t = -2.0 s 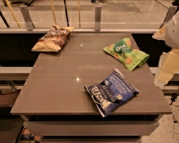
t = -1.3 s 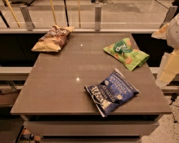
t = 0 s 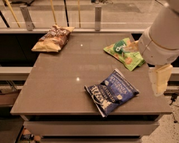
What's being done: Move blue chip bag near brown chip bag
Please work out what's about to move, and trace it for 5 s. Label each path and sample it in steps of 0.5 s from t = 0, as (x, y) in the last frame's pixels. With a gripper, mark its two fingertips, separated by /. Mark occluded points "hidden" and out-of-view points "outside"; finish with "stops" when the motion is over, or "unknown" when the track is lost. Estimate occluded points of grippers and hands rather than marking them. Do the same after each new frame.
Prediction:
blue chip bag: (112, 93) (112, 93) (112, 93) (112, 93) (112, 94) (113, 96) (113, 98) (112, 98) (112, 98) (114, 88) (115, 76)
robot gripper: (123, 49)/(157, 95) (116, 53)/(148, 93) (111, 59)/(142, 93) (109, 67)/(140, 101) (107, 74)/(138, 110) (109, 79)/(132, 107) (111, 84)/(127, 104) (113, 85)/(126, 103) (114, 87)/(125, 102) (116, 77)/(125, 91) (117, 66)/(125, 79)

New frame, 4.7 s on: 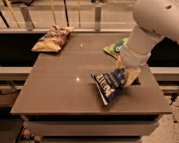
blue chip bag: (114, 84) (115, 72) (113, 57) (110, 46) (107, 42) (101, 37) (94, 36) (88, 34) (84, 35) (80, 35) (78, 37)
robot gripper: (116, 73)/(125, 86) (118, 63)/(125, 75) (117, 49)/(123, 61) (115, 38)/(121, 51) (113, 34)/(117, 47) (107, 30)/(110, 42) (100, 29)/(103, 40) (93, 28)/(96, 39) (89, 29)/(92, 39) (86, 30)/(88, 39) (84, 32)/(85, 41)

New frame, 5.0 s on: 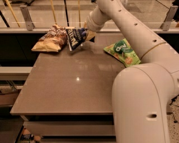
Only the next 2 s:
blue chip bag: (78, 37) (76, 40) (75, 41) (74, 40) (73, 40)
robot gripper: (84, 32)/(85, 41) (81, 34)/(83, 43) (79, 35)/(81, 44) (79, 36)/(81, 45) (78, 36)/(80, 45)

